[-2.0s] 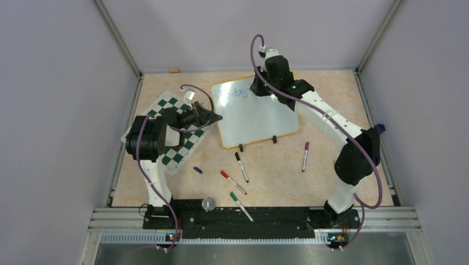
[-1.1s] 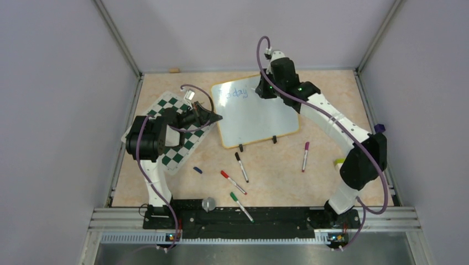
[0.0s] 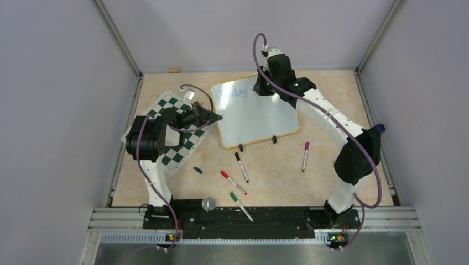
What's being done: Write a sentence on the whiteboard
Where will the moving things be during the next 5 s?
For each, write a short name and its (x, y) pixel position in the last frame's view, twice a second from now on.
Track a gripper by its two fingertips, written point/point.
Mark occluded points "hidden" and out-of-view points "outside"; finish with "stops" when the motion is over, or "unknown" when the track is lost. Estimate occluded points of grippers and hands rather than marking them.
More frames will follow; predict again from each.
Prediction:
blue marker: (258, 89) (257, 91) (258, 93) (259, 95) (262, 94) (267, 89) (270, 86) (269, 85) (269, 84) (269, 82) (270, 88)
robot's right gripper: (256, 88)/(257, 88) (255, 91)/(256, 91) (257, 91)/(259, 91) (259, 94)/(260, 94) (256, 95)/(257, 95) (266, 86)/(267, 86) (269, 85)/(270, 85) (265, 84)/(267, 84) stops

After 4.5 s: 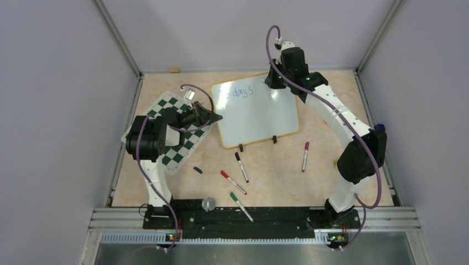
blue marker: (269, 82) (270, 87) (270, 92) (270, 92) (269, 88) (269, 88) (268, 89) (270, 88) (276, 89) stops
robot's right gripper: (267, 81)/(268, 81) (266, 82)/(267, 82) (268, 94)/(269, 94) (268, 93)/(270, 93) (267, 86)/(268, 86) (265, 87)/(266, 87) (265, 87)/(266, 87) (268, 87)/(269, 86) (273, 89)/(274, 89) stops

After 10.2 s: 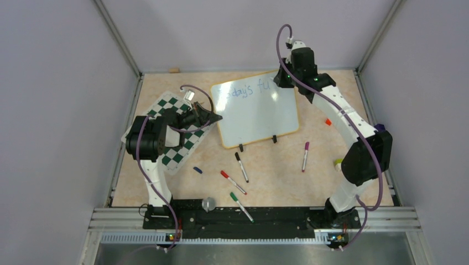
blue marker: (278, 81) (278, 87) (279, 93) (280, 88) (282, 81) (281, 81) (280, 81) (280, 82) (283, 92) (280, 94) (254, 116)
robot's right gripper: (276, 80)/(277, 80) (276, 83)/(278, 83) (278, 92)/(279, 92) (278, 86)/(279, 86) (281, 77)/(282, 77) (279, 80)/(280, 80) (278, 79)/(280, 79) (279, 80)/(280, 80) (281, 91)/(283, 91) (282, 89)/(283, 89) (250, 115)/(251, 115)

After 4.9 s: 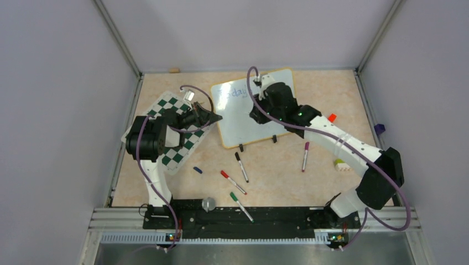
blue marker: (255, 116) (248, 119) (243, 117) (242, 115) (239, 114) (239, 115) (239, 116) (239, 118) (240, 118) (241, 117) (240, 114)
robot's right gripper: (252, 113)/(253, 113) (243, 117)/(245, 117) (239, 114)/(240, 114) (238, 114)/(239, 113) (236, 112)/(237, 112) (235, 114)/(236, 113) (235, 115)/(236, 114) (237, 118)/(238, 117) (239, 117)/(240, 116) (239, 115)/(241, 115) (239, 113)/(240, 112)

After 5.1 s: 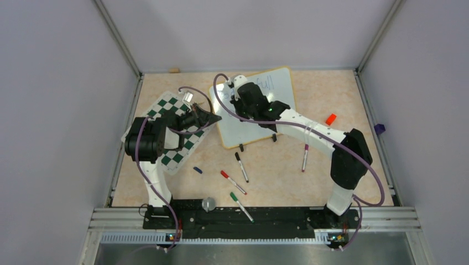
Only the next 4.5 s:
blue marker: (240, 113) (238, 113) (241, 108) (244, 105) (243, 105) (243, 105) (244, 109) (247, 116) (246, 113) (245, 109)
robot's right gripper: (238, 111)/(239, 110) (236, 111)/(237, 111) (237, 108)/(238, 108) (241, 101)/(242, 101) (242, 104)/(243, 103) (242, 103)/(243, 102) (241, 104)/(242, 103) (245, 115)/(246, 115) (246, 117)/(247, 116) (242, 108)/(243, 107)

